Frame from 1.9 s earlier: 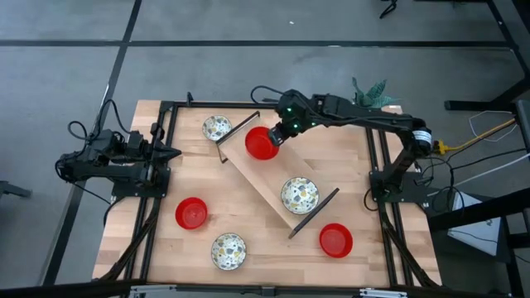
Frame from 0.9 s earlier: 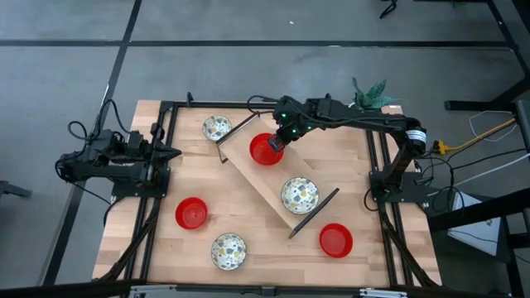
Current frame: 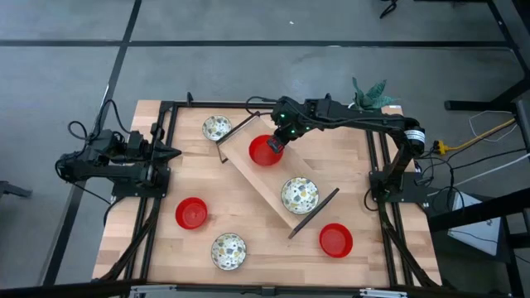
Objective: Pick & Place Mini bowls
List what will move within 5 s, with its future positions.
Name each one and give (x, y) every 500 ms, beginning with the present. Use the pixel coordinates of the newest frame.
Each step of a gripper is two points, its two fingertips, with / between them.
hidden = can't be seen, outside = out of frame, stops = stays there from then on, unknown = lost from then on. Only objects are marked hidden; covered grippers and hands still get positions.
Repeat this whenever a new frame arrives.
robot's right gripper: (274, 138)/(276, 136) (273, 137)/(276, 134) (278, 142)/(282, 132) (297, 154)/(299, 142) (326, 169)/(326, 156) (347, 182)/(345, 170) (350, 201)/(352, 189) (350, 222)/(352, 210) (352, 232)/(357, 221) (351, 238)/(356, 227) (351, 239)/(356, 229)

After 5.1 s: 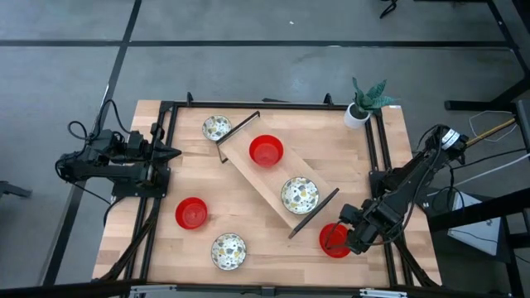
red mini bowl: (335, 240) (335, 240) (335, 240) (335, 240) (338, 241) (345, 248) (342, 232) (326, 196) (306, 163) (285, 144) (275, 138)
robot's right gripper: (350, 240)/(355, 230) (344, 236)/(350, 227) (343, 235)/(350, 227) (345, 233)/(348, 229) (346, 231)/(346, 231) (349, 238)/(349, 238) (351, 218)/(351, 218) (328, 179)/(328, 179) (311, 144)/(311, 144) (290, 124)/(290, 124) (274, 121)/(274, 121)

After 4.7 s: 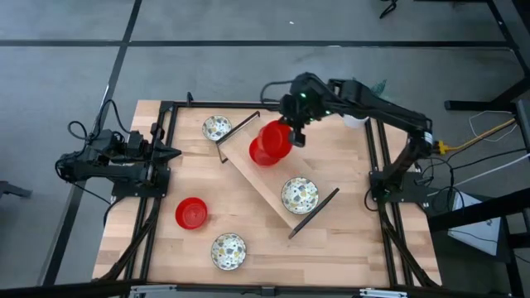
red mini bowl: (277, 139) (273, 137) (270, 136) (267, 138) (267, 143) (266, 146) stops
robot's right gripper: (280, 121)/(280, 121) (274, 121)/(274, 121) (280, 127)/(280, 127) (278, 130)/(278, 130) (279, 134)/(279, 134) (278, 137)/(278, 137) (280, 136)/(280, 136) (279, 136)/(280, 135) (275, 135)/(277, 134) (274, 134)/(274, 134) (263, 126)/(263, 126)

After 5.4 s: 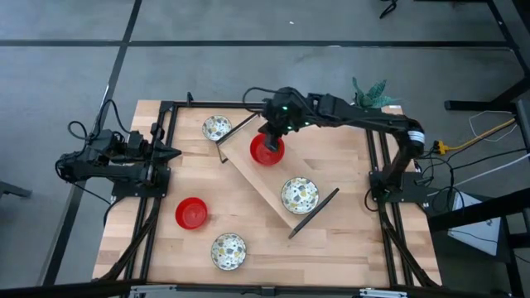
robot's right gripper: (260, 129)/(260, 129) (272, 138)/(272, 138) (273, 140)/(273, 140) (276, 139)/(276, 139) (278, 143)/(278, 143) (279, 144)/(279, 144) (279, 142)/(279, 142) (271, 142)/(271, 142) (253, 162)/(253, 162) (240, 174)/(240, 174) (246, 162)/(246, 162)

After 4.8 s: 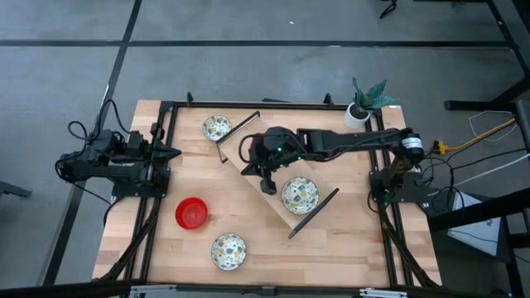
robot's right gripper: (242, 171)/(242, 171) (262, 151)/(262, 151) (288, 146)/(288, 145) (311, 142)/(311, 141) (326, 147)/(326, 147) (336, 148)/(336, 148) (338, 159)/(338, 159) (341, 164)/(340, 164) (337, 171)/(337, 171) (334, 173)/(334, 173) (334, 174)/(334, 174)

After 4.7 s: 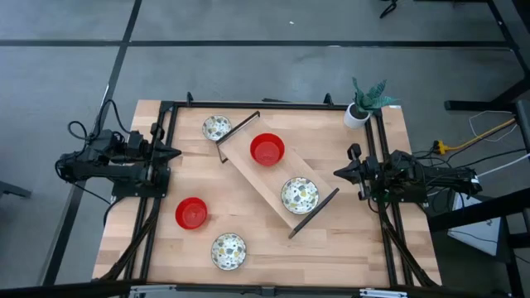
robot's left gripper: (181, 153)/(181, 153) (181, 153)/(181, 153) (181, 153)/(181, 153) (181, 153)/(181, 153) (181, 153)/(181, 153) (179, 152)/(179, 152) (172, 145)/(172, 145) (182, 139)/(182, 140) (187, 163)/(187, 163) (185, 184)/(185, 184) (181, 184)/(180, 184)

